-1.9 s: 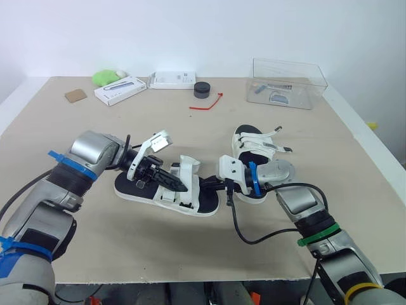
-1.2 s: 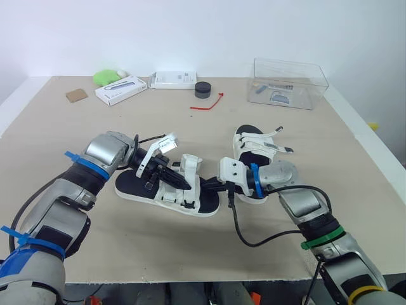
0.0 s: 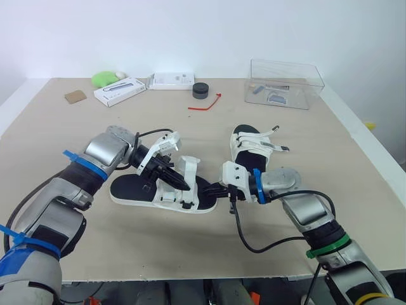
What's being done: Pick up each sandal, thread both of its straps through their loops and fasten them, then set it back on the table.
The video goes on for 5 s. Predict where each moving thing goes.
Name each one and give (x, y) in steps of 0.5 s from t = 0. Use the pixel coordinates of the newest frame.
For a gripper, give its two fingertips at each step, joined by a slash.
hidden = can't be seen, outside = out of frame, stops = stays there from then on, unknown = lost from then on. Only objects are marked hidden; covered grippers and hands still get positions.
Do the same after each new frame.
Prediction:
left gripper: (190, 189)/(189, 190) (193, 189)/(192, 190) (197, 175)/(195, 177) (197, 176)/(195, 178) (196, 177)/(194, 178) (195, 180)/(193, 181) (194, 186)/(192, 188) (193, 193)/(192, 194) (191, 195)/(189, 197) (192, 194)/(190, 196) (199, 184)/(198, 185)

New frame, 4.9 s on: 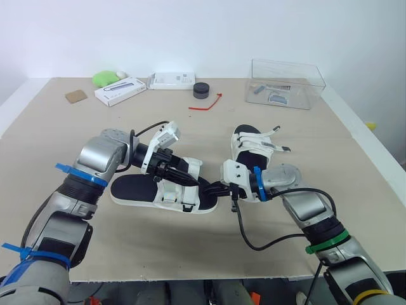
black and white strapped sandal: (166, 189) (166, 189) (166, 191) (165, 191) (165, 187) (165, 183) (165, 181) stops
left gripper: (200, 184)/(198, 185) (197, 185)/(196, 186) (193, 196)/(191, 198) (166, 180)/(164, 194) (170, 186)/(171, 200) (174, 192)/(177, 207) (175, 194)/(180, 209) (174, 194)/(180, 209) (173, 193)/(180, 208) (179, 203)/(181, 211) (179, 216)/(178, 218)

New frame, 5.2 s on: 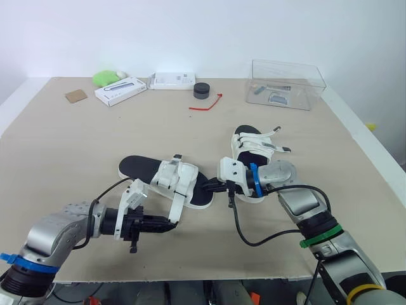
left gripper: (177, 223)/(176, 225) (173, 240)/(171, 242) (174, 239)/(171, 244) (179, 225)/(169, 240) (187, 214)/(170, 236) (189, 213)/(186, 217) (187, 177)/(181, 172) (187, 171)/(183, 169) (190, 168)/(186, 166) (194, 166)/(192, 163) (199, 164)/(198, 160)

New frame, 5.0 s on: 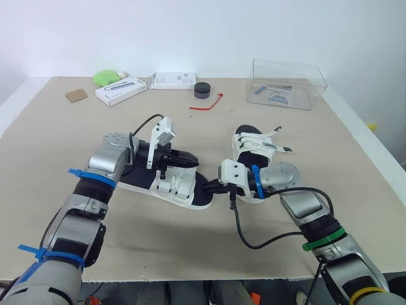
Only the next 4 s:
black and white strapped sandal: (165, 184) (165, 184) (166, 184) (167, 176) (168, 169) (169, 162) (153, 156) (134, 151) (114, 146)
left gripper: (199, 164)/(198, 160) (197, 169)/(193, 166) (149, 144)/(154, 160) (158, 146)/(161, 158) (167, 148)/(168, 157) (175, 150)/(176, 155) (161, 143)/(162, 147) (141, 135)/(142, 138) (121, 127)/(123, 130)
right gripper: (202, 186)/(204, 189) (202, 186)/(204, 189) (203, 182)/(203, 187) (210, 173)/(207, 185) (218, 163)/(212, 182) (225, 154)/(216, 180) (223, 150)/(213, 178) (219, 148)/(209, 175) (214, 146)/(204, 173)

